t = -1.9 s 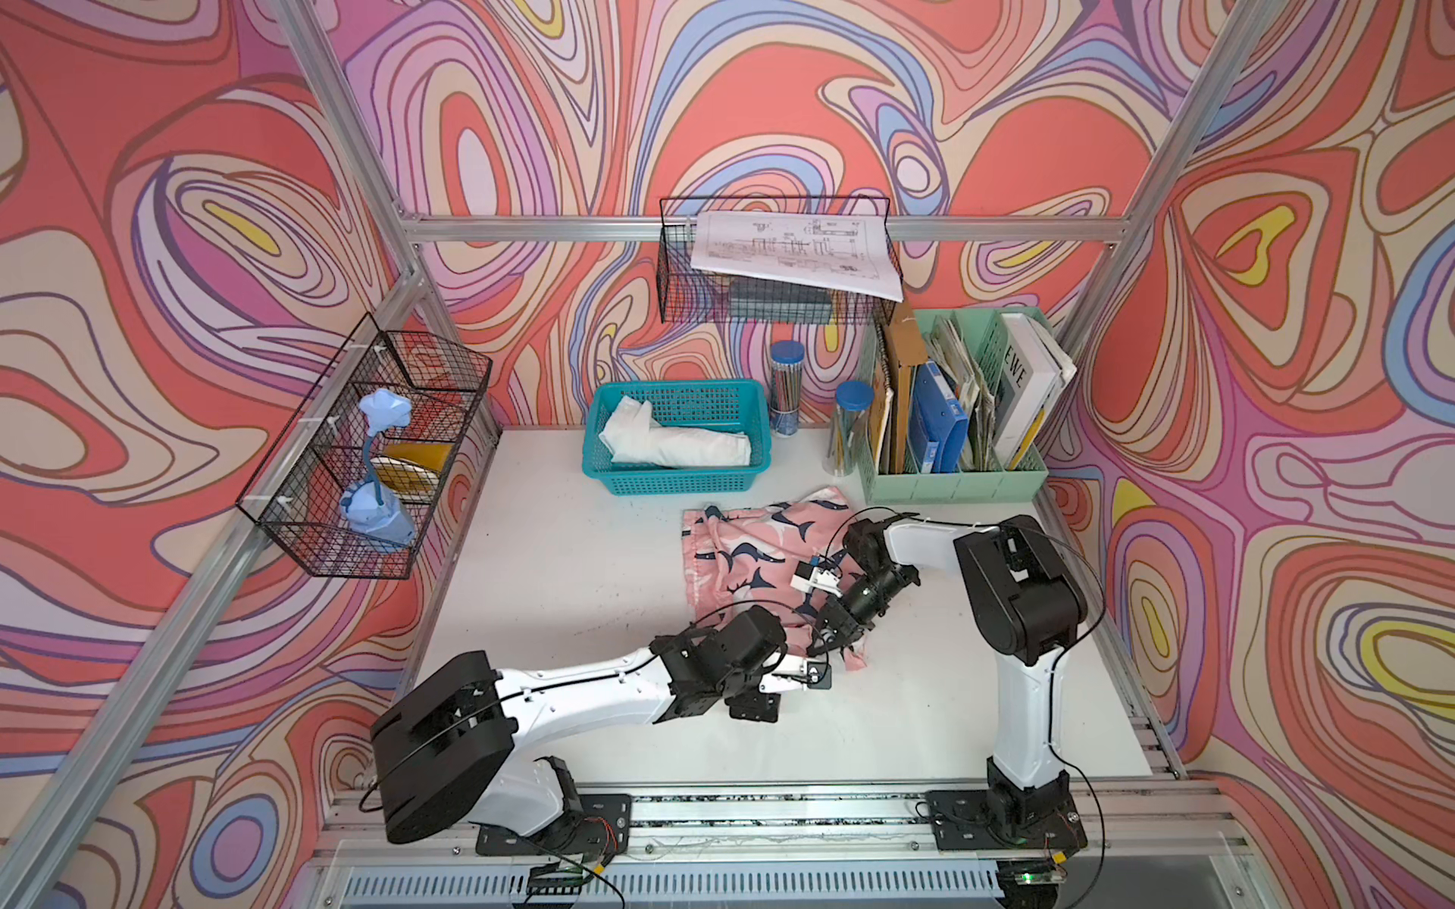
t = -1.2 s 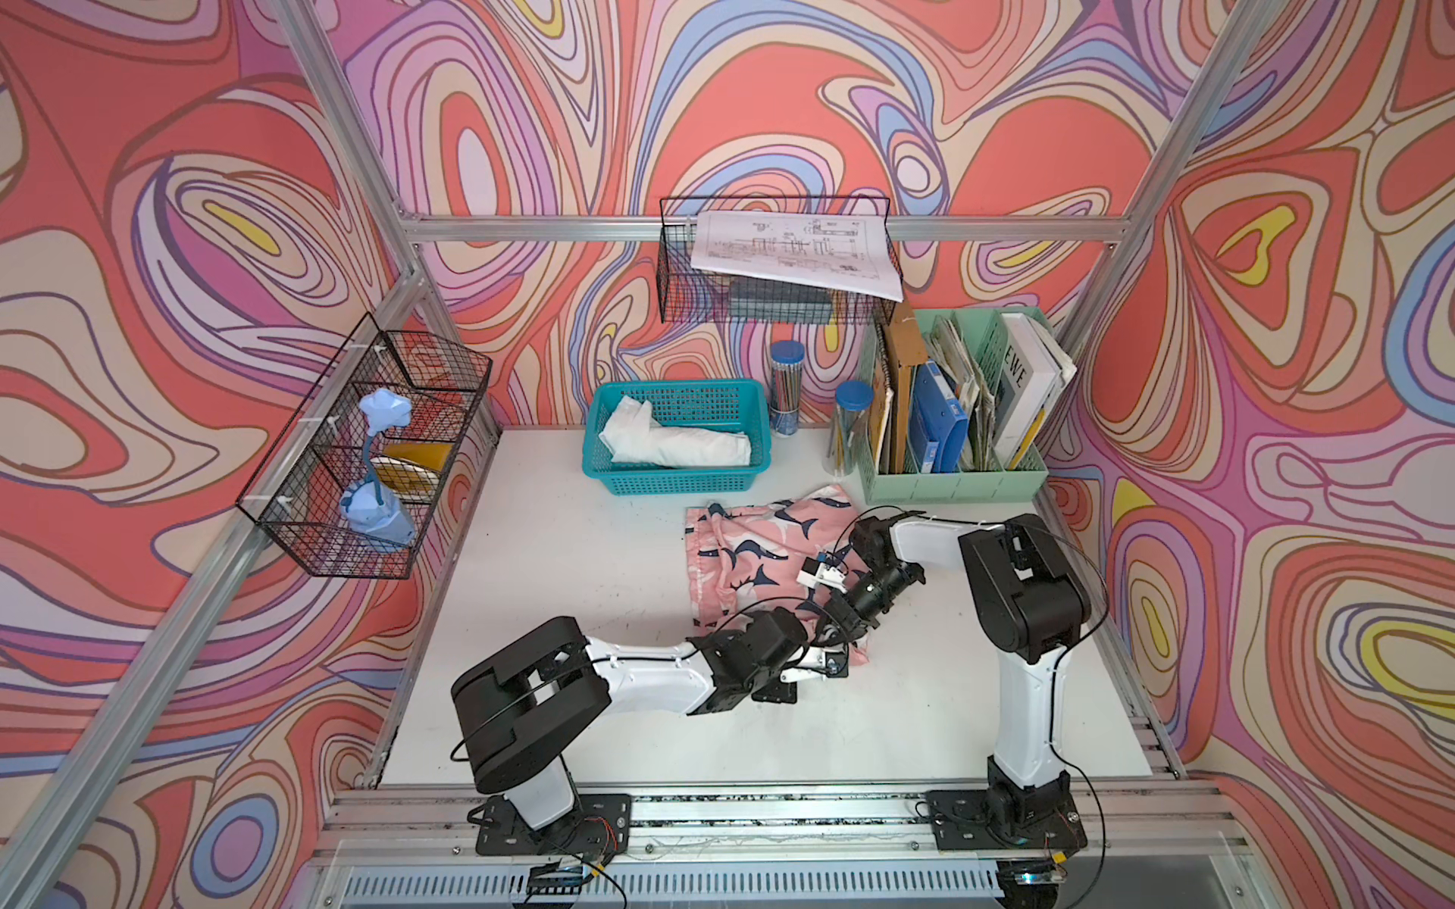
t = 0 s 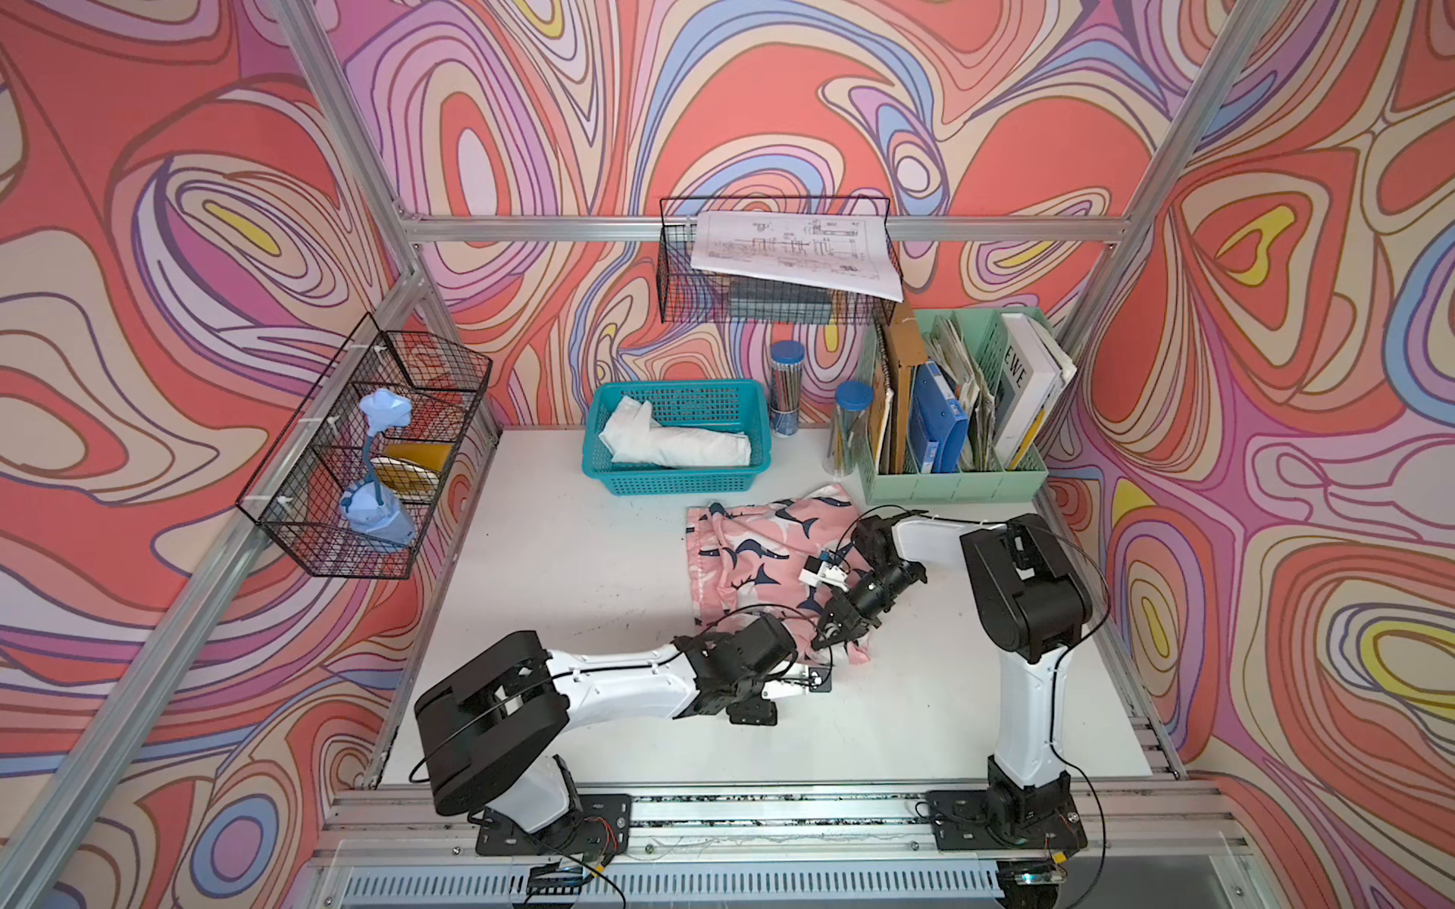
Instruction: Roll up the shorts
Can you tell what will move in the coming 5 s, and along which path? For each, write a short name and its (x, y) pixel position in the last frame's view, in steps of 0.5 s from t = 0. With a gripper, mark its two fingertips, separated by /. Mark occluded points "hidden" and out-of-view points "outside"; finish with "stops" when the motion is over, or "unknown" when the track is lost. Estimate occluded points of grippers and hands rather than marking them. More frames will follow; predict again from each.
pink shark-print shorts: (778, 570) (778, 570) (778, 570) (778, 569) (778, 569) (778, 570) (780, 577) (785, 589) stops
robot's left gripper: (770, 647)/(770, 701) (778, 620)/(781, 676) (778, 625)/(780, 681) (781, 610)/(784, 660) (779, 629)/(779, 647) (778, 640)/(778, 644) (768, 649)/(768, 653) (784, 660)/(784, 664) (788, 658)/(788, 661) (782, 648)/(784, 650) (781, 648)/(782, 649)
robot's right gripper: (815, 647)/(817, 647) (816, 646)/(817, 646) (816, 646)/(817, 646) (816, 644)/(817, 644) (817, 645)/(818, 645) (815, 642)/(817, 643) (835, 570)/(865, 579) (883, 538)/(932, 523) (851, 595)/(885, 540) (835, 672)/(837, 611) (849, 695)/(838, 645)

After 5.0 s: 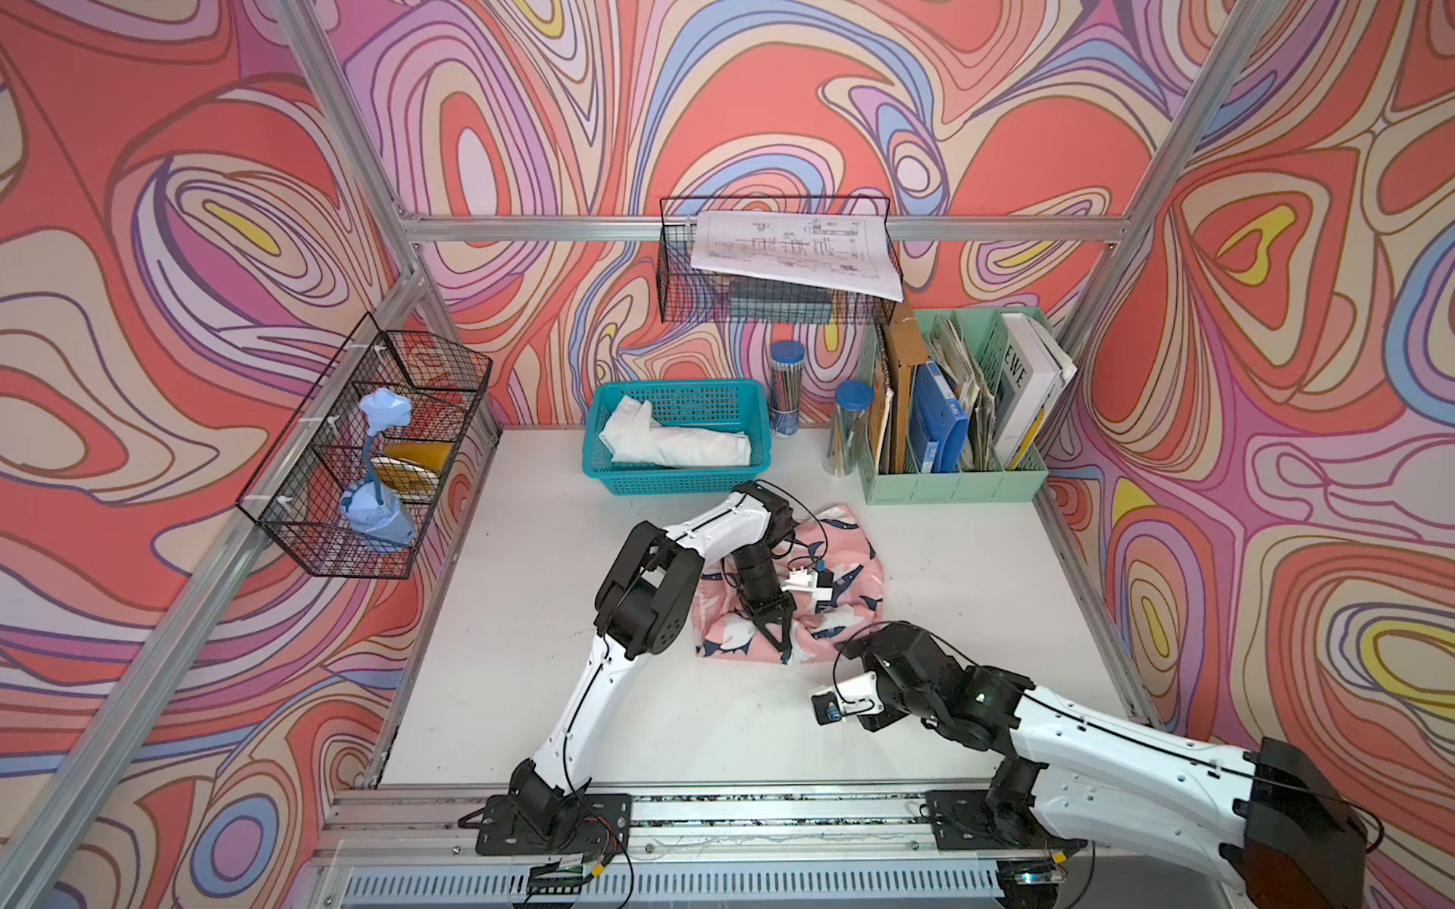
robot's left gripper: (781, 648)/(782, 649) (781, 649)/(782, 650) (781, 649)/(782, 651) (780, 649)/(782, 651) (771, 636)/(780, 647) (740, 537)/(767, 579) (712, 501)/(746, 552) (743, 572)/(751, 634) (760, 600)/(759, 660) (775, 578)/(775, 636) (775, 589)/(773, 644)
robot's right gripper: (849, 695)/(838, 645) (847, 668)/(842, 628) (836, 659)/(834, 626) (829, 647)/(829, 641) (827, 651)/(827, 647) (827, 655)/(827, 652) (811, 639)/(812, 637) stops

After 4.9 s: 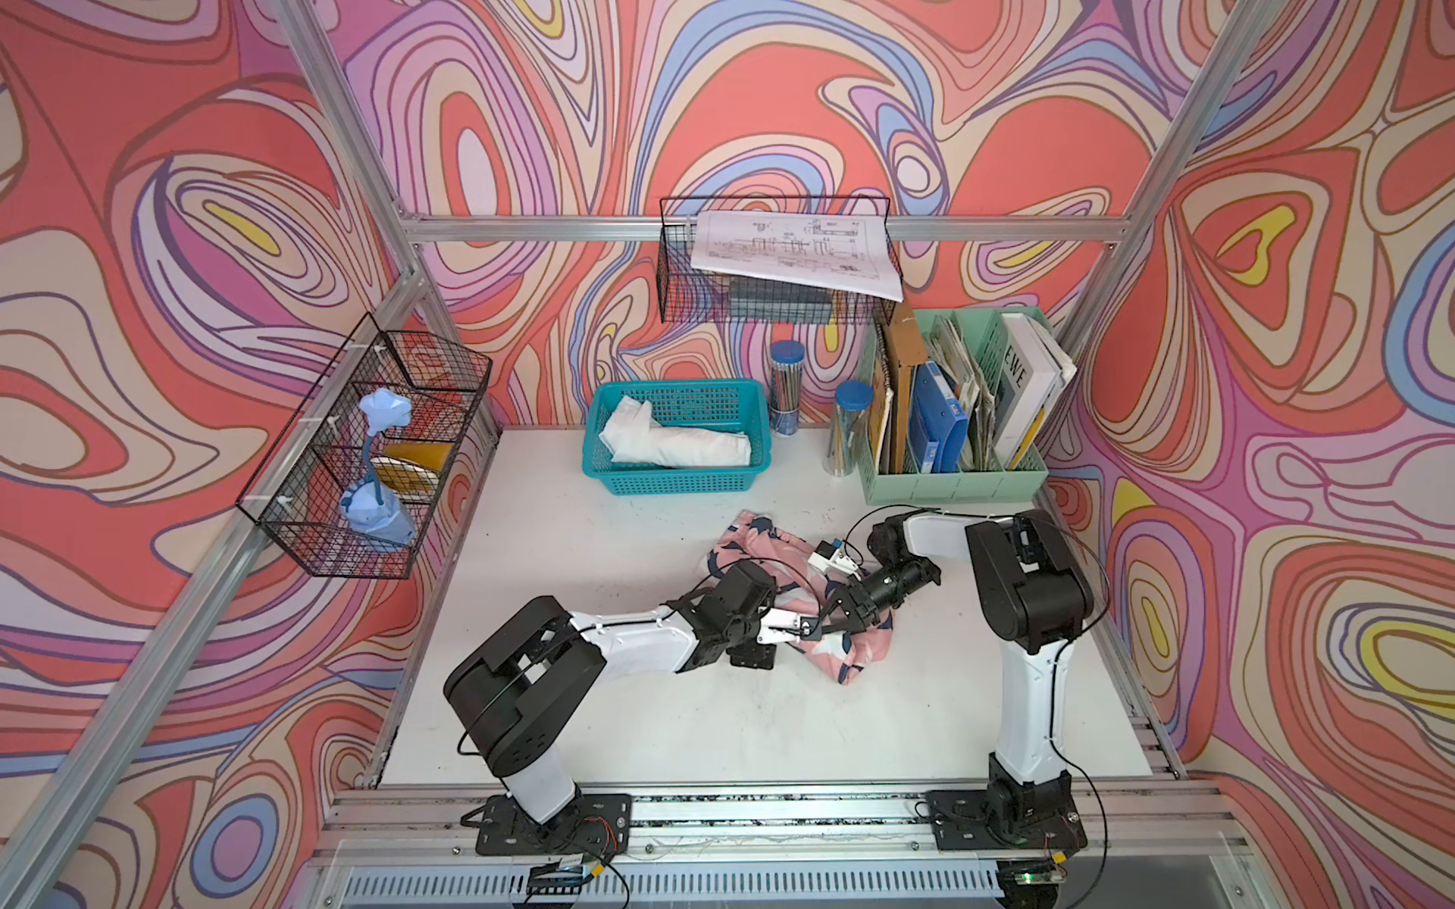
pink shark-print shorts: (798, 593) (798, 593) (803, 593) (805, 595) (798, 595) (803, 616) stops
robot's left gripper: (774, 588)/(773, 645) (777, 578)/(776, 633) (771, 588)/(772, 619) (773, 602)/(773, 607) (764, 608)/(764, 614) (772, 609)/(772, 615) (778, 638)/(779, 643) (780, 650)/(782, 653) stops
robot's right gripper: (814, 632)/(814, 632) (815, 633)/(816, 634) (815, 633)/(815, 633) (815, 632)/(816, 633) (831, 595)/(853, 605) (887, 543)/(932, 531) (867, 566)/(909, 525) (840, 643)/(858, 576) (841, 706)/(834, 643) (830, 689)/(829, 637) (831, 686)/(831, 639)

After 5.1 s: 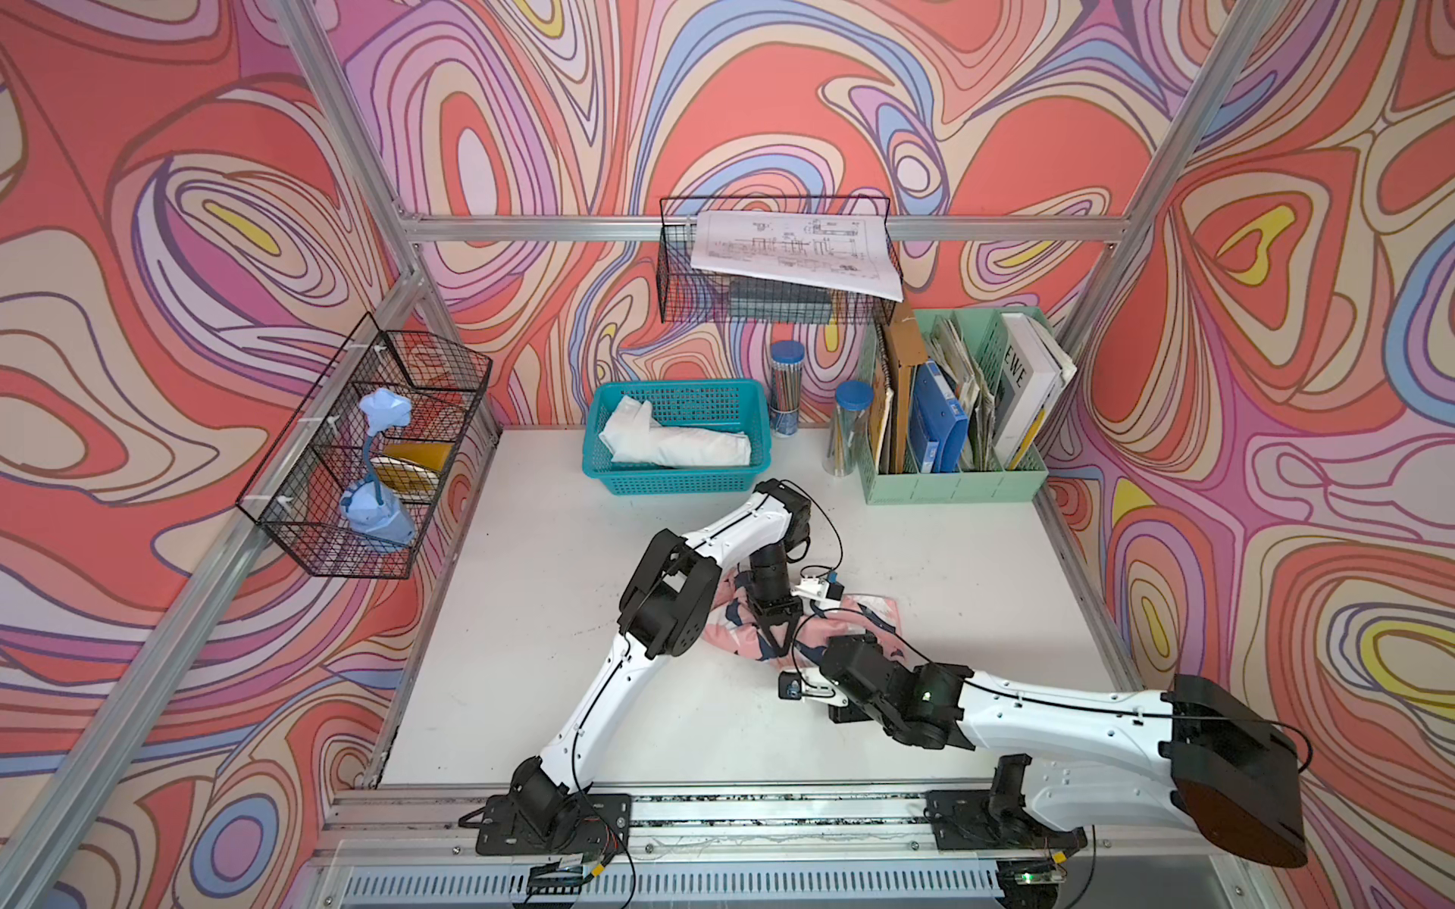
robot's left gripper: (781, 653)/(783, 656) (781, 663)/(783, 666) (776, 659)/(790, 677) (759, 589)/(777, 623) (715, 510)/(747, 554) (745, 554)/(759, 616) (752, 588)/(754, 650) (767, 603)/(760, 661) (785, 593)/(779, 646) (782, 623)/(781, 629) (767, 633)/(766, 641)
robot's right gripper: (831, 687)/(831, 640) (833, 672)/(835, 651) (832, 666)/(832, 661) (830, 673)/(830, 669) (819, 669)/(819, 665) (811, 656)/(812, 654) (812, 643)/(812, 642) (814, 641)/(814, 641) (814, 637)/(814, 637) (814, 636)/(814, 636) (843, 577)/(866, 571)

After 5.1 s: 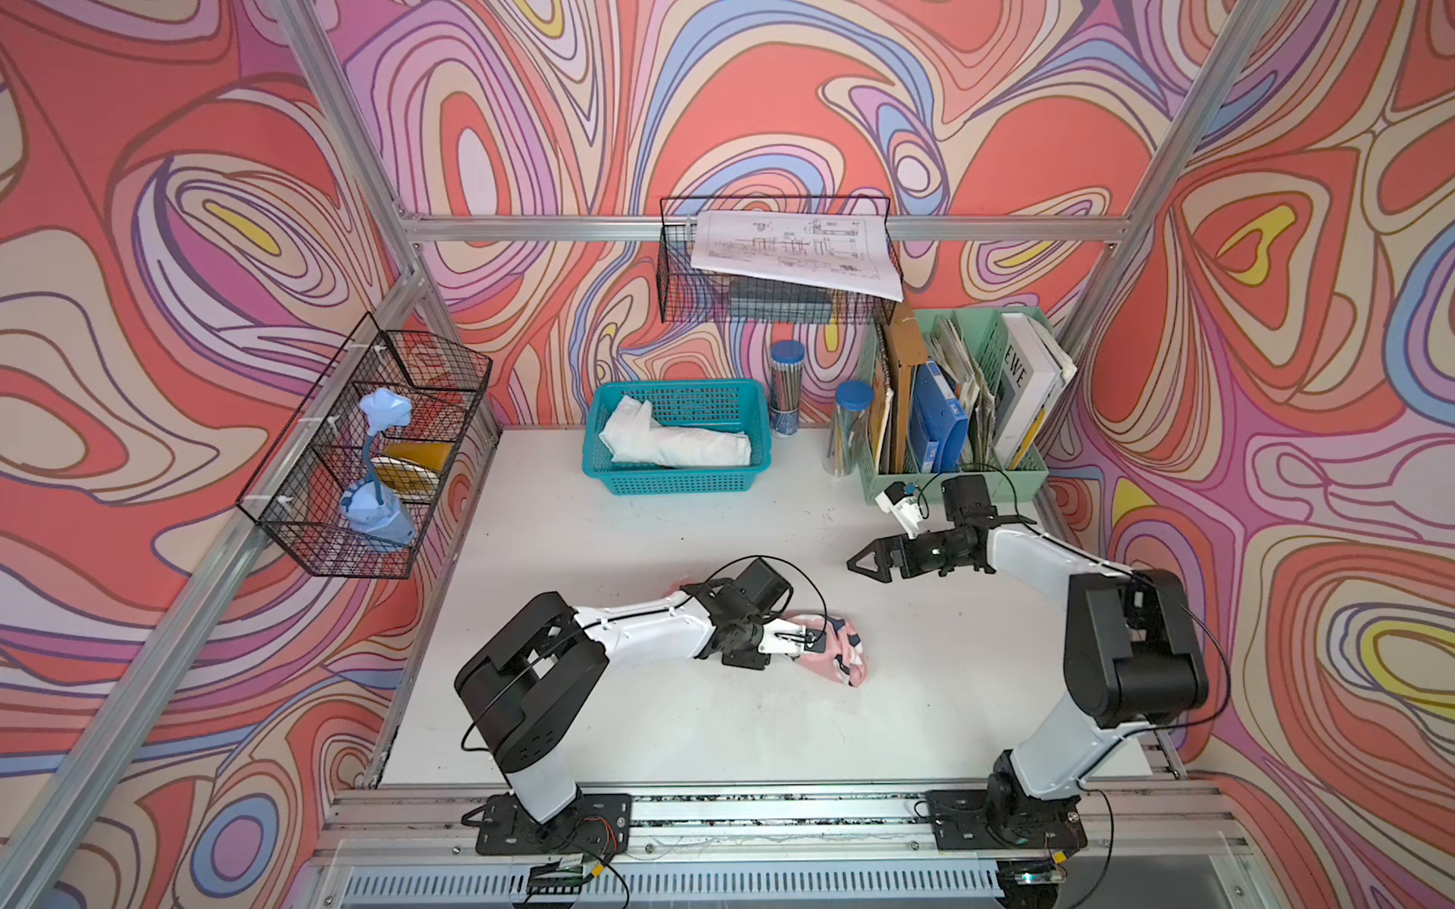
pink shark-print shorts: (778, 629) (768, 550) (723, 412) (693, 377) (697, 410) (702, 443) (694, 450) stops
robot's left gripper: (765, 634)/(764, 641) (762, 538)/(763, 546) (728, 386)/(730, 393) (683, 409)/(685, 414) (682, 406)/(700, 448) (695, 412)/(707, 460) (696, 401)/(710, 450) (624, 377)/(682, 416) (575, 549)/(632, 555) (564, 560)/(619, 563) (557, 549)/(612, 548)
robot's right gripper: (851, 565)/(880, 557) (885, 549)/(929, 534) (885, 558)/(929, 542) (884, 564)/(928, 548) (881, 568)/(924, 553) (881, 567)/(923, 553) (879, 569)/(920, 554) (883, 540)/(927, 526) (895, 535)/(942, 533) (920, 531)/(972, 534) (922, 518)/(974, 523)

